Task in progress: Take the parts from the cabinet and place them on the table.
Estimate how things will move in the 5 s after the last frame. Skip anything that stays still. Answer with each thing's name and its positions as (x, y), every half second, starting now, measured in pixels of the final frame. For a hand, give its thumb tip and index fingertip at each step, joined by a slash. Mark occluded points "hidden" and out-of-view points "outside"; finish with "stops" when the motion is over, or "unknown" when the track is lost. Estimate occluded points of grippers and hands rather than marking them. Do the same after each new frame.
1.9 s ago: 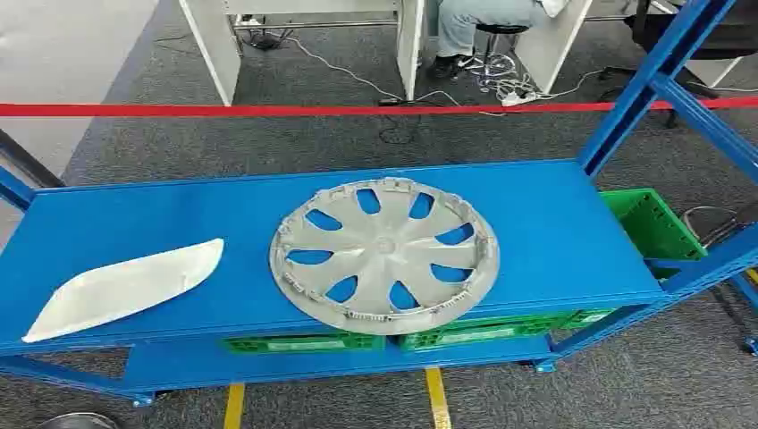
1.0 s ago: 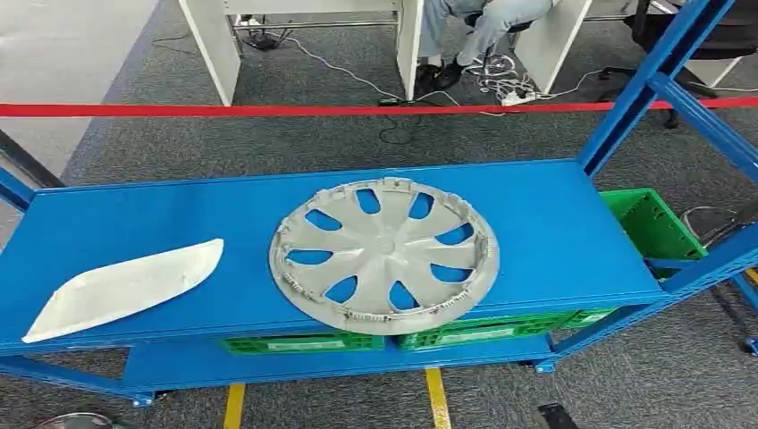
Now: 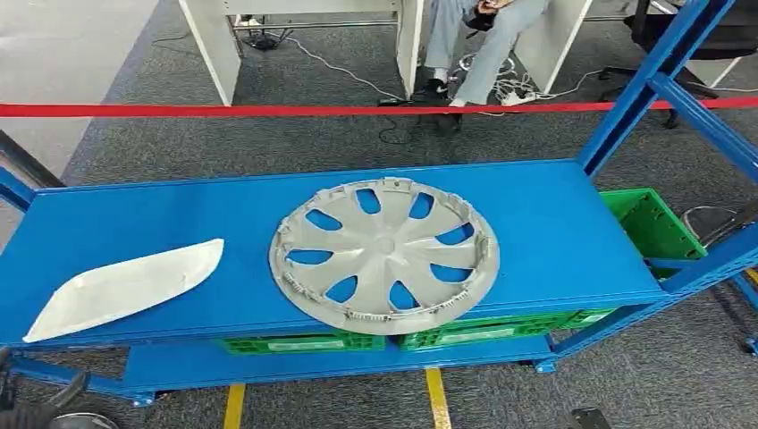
white curved plastic cover: (124, 288) (124, 288) (124, 288) (124, 288) (124, 288) (125, 288) (126, 287) (127, 287) (121, 283) (113, 272) (118, 262)
left robot hand: (85, 376)/(6, 352) (95, 328)/(9, 269) (135, 333)/(68, 252) (144, 346)/(110, 264) (130, 354)/(101, 276) (117, 343)/(75, 270) (124, 339)/(90, 270) (130, 334)/(104, 270) (120, 331)/(97, 274) (117, 322)/(96, 285) (124, 313)/(98, 289)

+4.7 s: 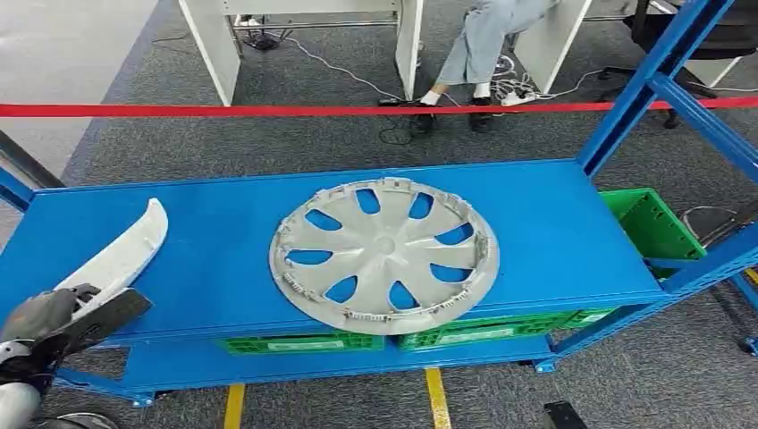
white curved plastic cover: (109, 267) (124, 259) (134, 256) (122, 258) (94, 259) (93, 270) (101, 273) (108, 271) (117, 272) stops
left robot hand: (118, 318)/(97, 290) (128, 310)/(99, 289) (138, 310)/(101, 293) (136, 319)/(92, 304) (118, 323)/(68, 312) (118, 333)/(68, 322) (124, 335)/(75, 323) (129, 333)/(81, 321) (135, 333)/(88, 321) stops

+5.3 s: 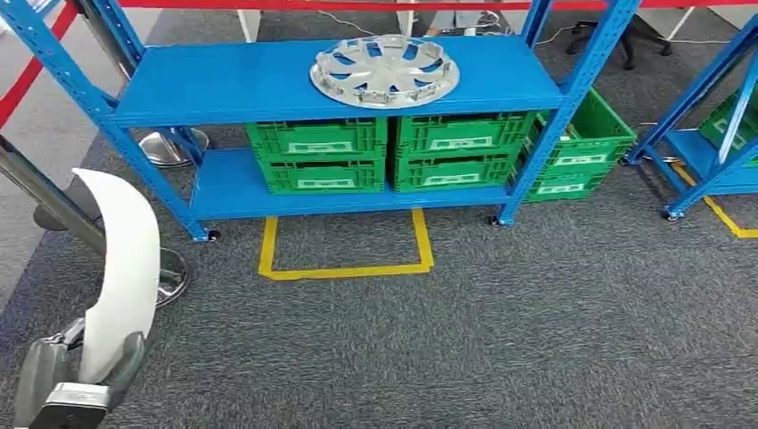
white curved plastic cover: (123, 274) (121, 275) (107, 281) (102, 282) (113, 275) (119, 276) (119, 277) (108, 280) (90, 281) (88, 276) (86, 270)
left robot hand: (139, 333)/(94, 321) (137, 335)/(91, 324) (126, 341)/(77, 330) (121, 342)/(72, 331) (132, 335)/(85, 323) (140, 334)/(91, 323) (140, 335)/(92, 324) (129, 338)/(80, 327) (113, 340)/(62, 330) (114, 336)/(60, 327) (115, 331)/(58, 324)

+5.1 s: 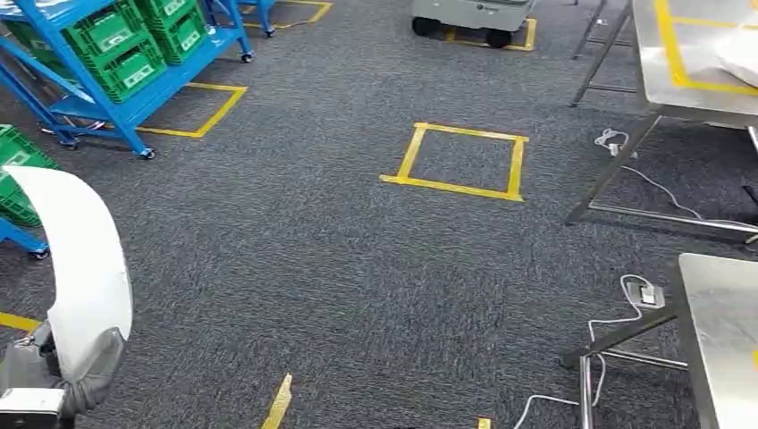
white curved plastic cover: (85, 269) (78, 269) (86, 267) (94, 263) (102, 260) (100, 257) (99, 255) (104, 252) (113, 249) (127, 242) (157, 219)
left robot hand: (115, 331)/(58, 324) (109, 332)/(51, 325) (115, 330)/(59, 322) (121, 327)/(66, 318) (126, 325)/(72, 314) (124, 323)/(71, 313) (123, 321)/(69, 311) (127, 318)/(74, 309) (135, 315)/(84, 306) (145, 306)/(97, 297) (168, 273)/(129, 264)

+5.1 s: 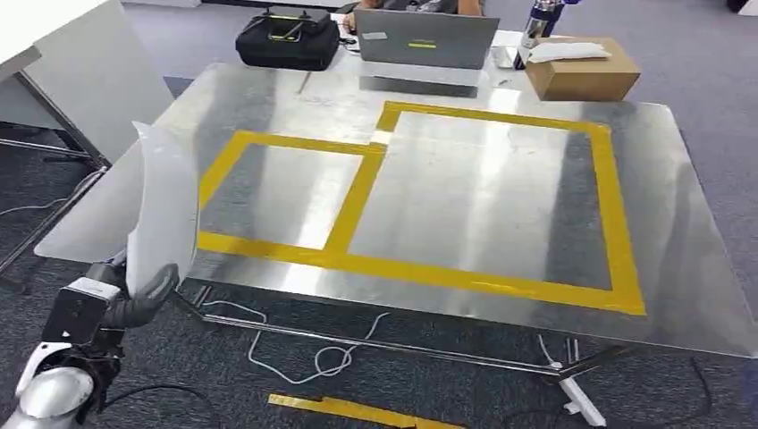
white curved plastic cover: (163, 214) (169, 217) (172, 216) (186, 195) (195, 193) (199, 196) (190, 206) (187, 229) (191, 223) (194, 203) (196, 180)
left robot hand: (173, 267)/(135, 257) (178, 267)/(140, 257) (182, 265)/(143, 255) (192, 237)/(161, 226) (200, 235)/(170, 220) (205, 238)/(175, 220) (192, 245)/(158, 223) (158, 262)/(106, 224) (54, 291)/(29, 246) (25, 305)/(13, 264) (14, 315)/(11, 281)

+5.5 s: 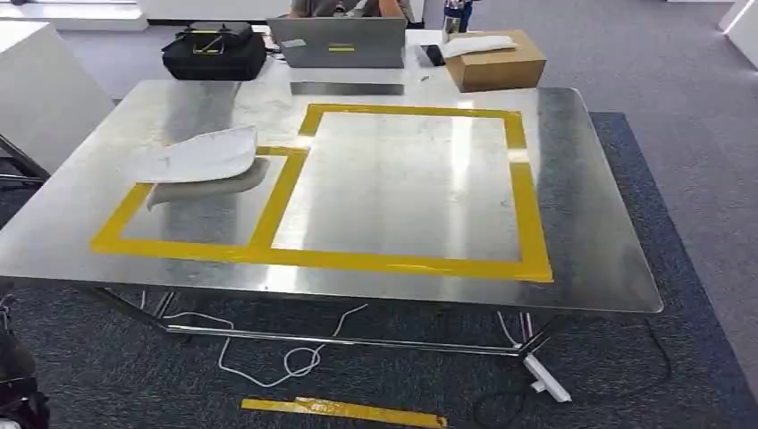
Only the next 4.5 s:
white curved plastic cover: (198, 158) (230, 128) (218, 115) (228, 96) (228, 96) (232, 97) (229, 92) (234, 79) (237, 64) (248, 43)
left robot hand: (4, 326)/(9, 297) (4, 322)/(11, 286) (36, 341)/(77, 318) (30, 369)/(83, 350) (38, 384)/(96, 365) (44, 384)/(103, 367) (49, 383)/(105, 366) (43, 386)/(81, 377) (57, 386)/(94, 384) (53, 384)/(92, 383)
right robot hand: outside (587, 401)/(573, 382) (614, 373)/(599, 354) (618, 374)/(605, 355) (624, 381)/(611, 363) (625, 383)/(609, 365) (628, 384)/(612, 367) (631, 384)/(619, 374) (636, 390)/(625, 397) (629, 394)/(614, 403)

